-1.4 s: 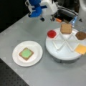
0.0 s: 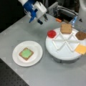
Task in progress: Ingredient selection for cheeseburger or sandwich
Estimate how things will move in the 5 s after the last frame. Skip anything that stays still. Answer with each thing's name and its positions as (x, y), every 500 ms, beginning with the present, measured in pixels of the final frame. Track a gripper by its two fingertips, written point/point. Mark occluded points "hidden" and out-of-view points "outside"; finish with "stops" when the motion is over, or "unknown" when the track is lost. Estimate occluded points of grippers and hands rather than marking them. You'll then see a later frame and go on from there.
gripper: (43, 24)/(47, 21) (44, 27)/(47, 23) (46, 29)/(49, 25) (49, 31)/(51, 26) (50, 31)/(52, 27) (50, 32)/(52, 27) (51, 33)/(53, 28) (50, 33)/(52, 28) (50, 33)/(52, 28) (50, 34)/(52, 29) (50, 34)/(52, 30)

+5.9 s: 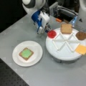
red tomato slice: (52, 34) (52, 34) (50, 33) (49, 32) (46, 30) (42, 28) (36, 32) (31, 34) (28, 37) (26, 42) (23, 46)
gripper: (50, 34)/(51, 30) (50, 32)/(50, 32) (50, 32)/(50, 32) (48, 31)/(48, 30) (44, 28)/(44, 28) (39, 26)/(39, 26) (34, 30)/(35, 30) (29, 33)/(29, 33) (26, 35)/(27, 34) (24, 40)/(24, 40) (21, 45)/(21, 45)

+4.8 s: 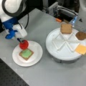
red tomato slice: (24, 45) (21, 48) (22, 49) (23, 49) (23, 50) (24, 50) (24, 51) (24, 51) (24, 51) (25, 52) (27, 53)
gripper: (22, 43)/(23, 43) (20, 46)/(20, 46) (20, 47)/(21, 47) (21, 48)/(21, 48) (22, 49)/(22, 49) (22, 49)/(23, 49) (22, 49)/(23, 49) (23, 50)/(23, 50) (23, 50)/(23, 50) (22, 50)/(23, 50) (21, 50)/(25, 50)

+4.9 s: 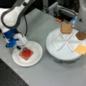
gripper: (21, 50)/(25, 50) (20, 50)/(26, 50) (19, 48)/(25, 47) (19, 42)/(25, 43) (25, 39)/(32, 41) (38, 35)/(47, 39) (50, 33)/(59, 38) (56, 33)/(66, 38) (58, 33)/(67, 38) (58, 33)/(68, 38) (59, 34)/(69, 38)

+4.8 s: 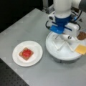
gripper: (59, 33)/(69, 38) (60, 34)/(70, 39) (60, 35)/(71, 40) (60, 37)/(71, 42) (60, 38)/(71, 42) (60, 38)/(71, 42) (60, 38)/(70, 42) (60, 38)/(70, 43) (59, 38)/(70, 43) (59, 39)/(70, 43) (59, 40)/(70, 44)

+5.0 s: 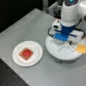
plain bread slice: hidden hidden hidden hidden (57, 30) (56, 30) (53, 31) (52, 32) (51, 33) (50, 34) (50, 34)
yellow cheese slice: (82, 49) (83, 47) (83, 46) (83, 44) (83, 43) (83, 41) (82, 38) (82, 37) (81, 36) (80, 35) (80, 35)
gripper: (59, 40)/(70, 44) (59, 41)/(70, 43) (59, 41)/(71, 43) (59, 42)/(71, 42) (59, 42)/(71, 42) (59, 43)/(70, 41) (60, 44)/(70, 41) (60, 44)/(70, 41) (60, 45)/(69, 40) stops

